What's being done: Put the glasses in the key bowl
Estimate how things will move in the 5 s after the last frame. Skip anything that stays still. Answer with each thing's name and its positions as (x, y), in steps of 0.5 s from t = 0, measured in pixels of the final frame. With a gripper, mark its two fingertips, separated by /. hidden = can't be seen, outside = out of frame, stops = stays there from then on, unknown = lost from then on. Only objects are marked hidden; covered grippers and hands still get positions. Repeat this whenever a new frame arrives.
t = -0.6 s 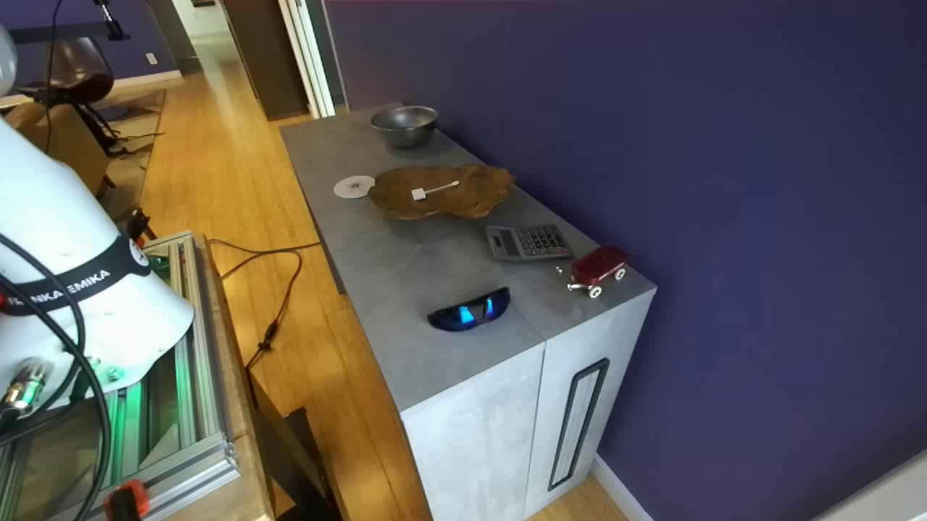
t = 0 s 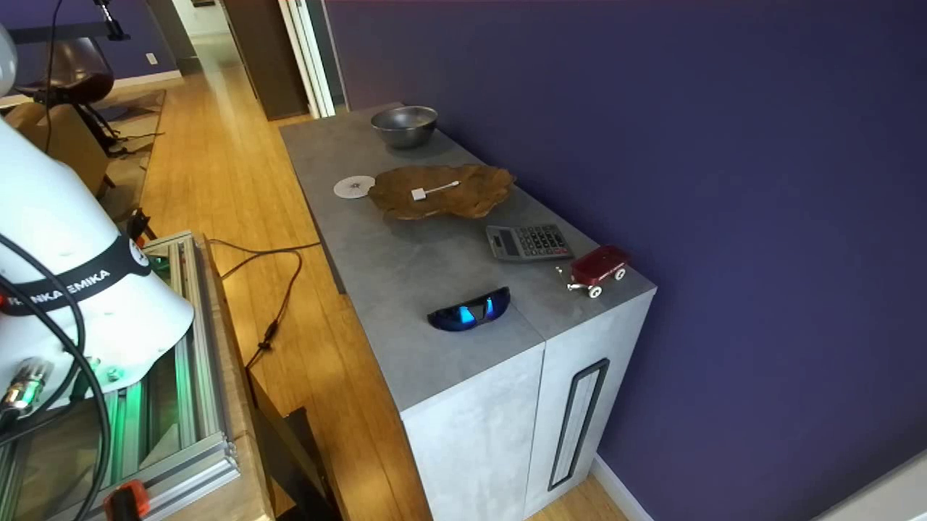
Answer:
gripper: outside (460, 36)/(419, 26) (438, 239)/(404, 214) (438, 272)/(406, 246) (489, 291)/(468, 261) (477, 364)/(471, 323) (491, 377)/(493, 331) (480, 328)/(474, 285) (470, 263)/(454, 232) (461, 281)/(447, 250) (465, 310)/(456, 277)

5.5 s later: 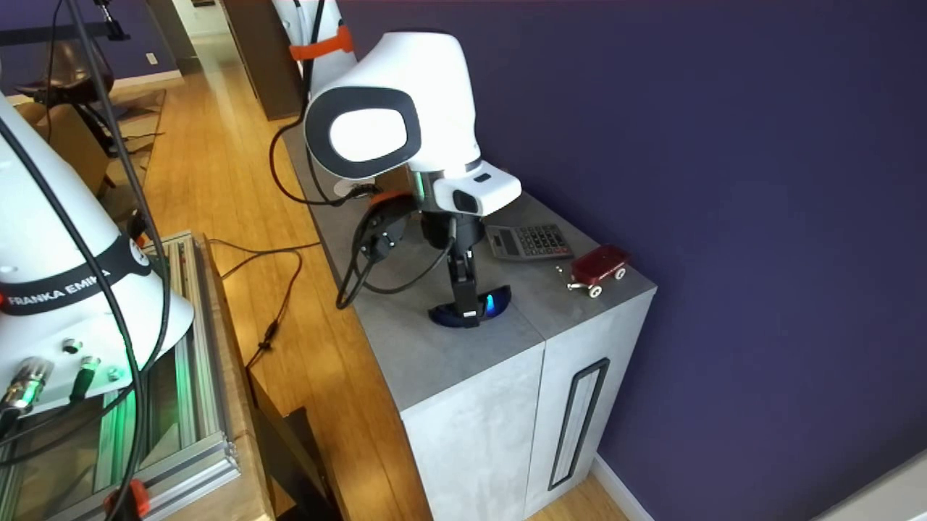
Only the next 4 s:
dark sunglasses with blue mirrored lenses: (471, 307) (470, 315) (469, 268) (454, 178) (424, 135) (420, 126) (430, 138) (454, 174) (469, 192)
gripper: (474, 325)/(471, 303) (471, 334)/(470, 328) (476, 297)/(474, 291) (462, 181)/(457, 179) (437, 141)/(432, 140) (427, 117)/(422, 118) (442, 141)/(436, 143) (468, 180)/(463, 181) (484, 190)/(469, 191)

